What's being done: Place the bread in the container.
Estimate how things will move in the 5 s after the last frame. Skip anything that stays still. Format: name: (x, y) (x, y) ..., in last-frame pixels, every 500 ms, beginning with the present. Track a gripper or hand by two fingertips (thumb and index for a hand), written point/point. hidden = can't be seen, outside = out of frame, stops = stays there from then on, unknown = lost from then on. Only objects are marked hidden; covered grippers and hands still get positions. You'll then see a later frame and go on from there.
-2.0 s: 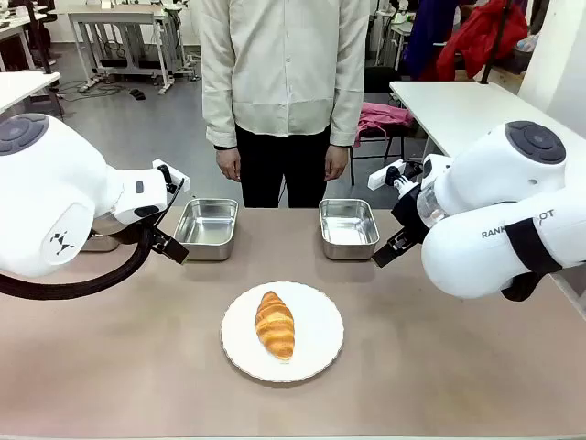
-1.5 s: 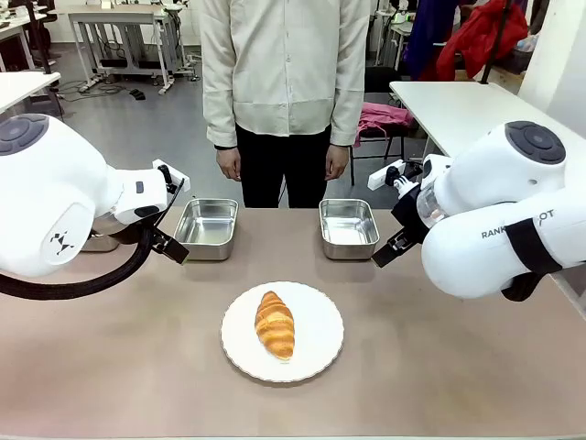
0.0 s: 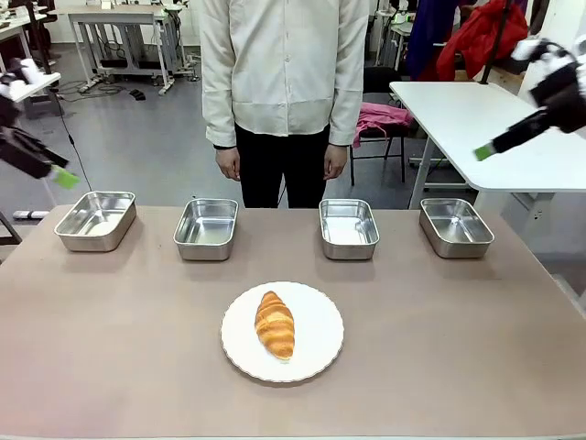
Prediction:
robot's left gripper: (76, 186)/(69, 167) (16, 178)/(22, 158) (26, 180)/(30, 160) outside outside outside stops
robot's right gripper: (501, 150)/(479, 161) (539, 159)/(524, 169) (538, 162)/(522, 173) (554, 142)/(540, 151) (554, 137)/(542, 144) stops

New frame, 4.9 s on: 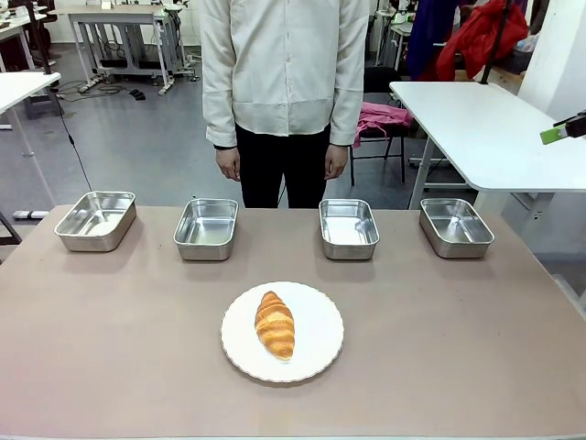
hand on the left: (237, 176)/(239, 181) (237, 176)/(239, 181) (237, 176)/(238, 181) (236, 176)/(238, 181) (236, 176)/(237, 181) (236, 176)/(238, 182) (237, 176)/(238, 183) (225, 183)/(220, 188) (219, 188)/(212, 196) stops
hand on the right: (327, 174)/(326, 180) (327, 174)/(326, 180) (326, 174)/(326, 180) (326, 174)/(326, 180) (326, 174)/(325, 180) (326, 174)/(325, 180) (326, 174)/(325, 180) (329, 173)/(328, 178) (339, 171)/(337, 176) (359, 172)/(357, 178) (360, 174)/(357, 180)

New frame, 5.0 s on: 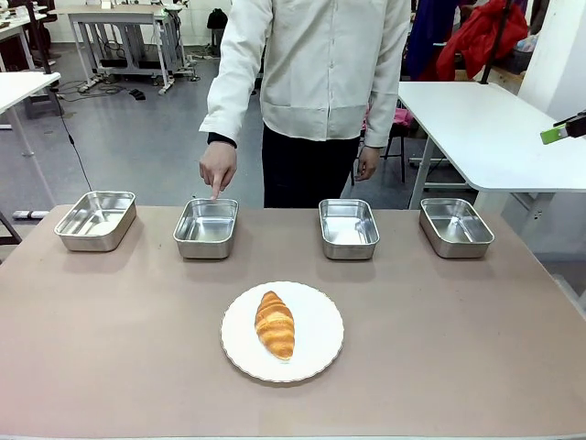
hand on the right: (360, 174)/(357, 180) (354, 172)/(353, 178) (346, 172)/(344, 178) (337, 172)/(336, 177) (329, 171)/(328, 177) stops
robot's left gripper: outside (4, 122)/(5, 113) (82, 132)/(62, 127) (200, 200)/(162, 193) (255, 227)/(212, 222) (252, 230)/(208, 225) (271, 288)/(220, 290) (312, 306)/(261, 314) (307, 313)/(258, 317) (303, 318)/(256, 318) (303, 328)/(258, 327)

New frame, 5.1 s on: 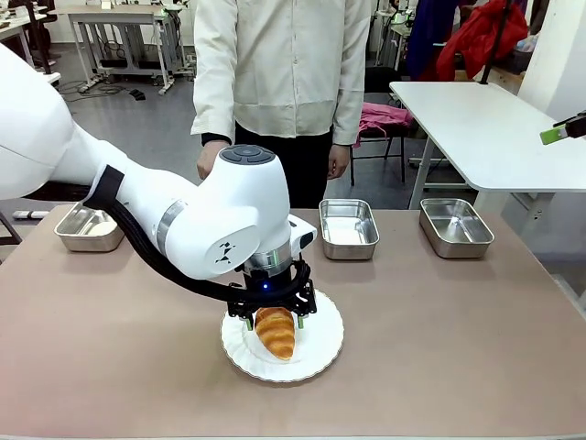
golden croissant: (275, 325) (277, 327) (262, 293) (247, 259) (233, 235) (221, 228) (208, 220) (206, 221) (211, 226) (216, 232) (216, 232)
robot's left gripper: (301, 329)/(260, 329) (295, 330)/(266, 330) (293, 330)/(269, 330) (287, 295)/(263, 296) (240, 217)/(217, 216) (224, 206)/(204, 203) (221, 218)/(200, 215) (227, 214)/(196, 210) (231, 207)/(197, 202) (231, 209)/(197, 204) (228, 200)/(193, 195)

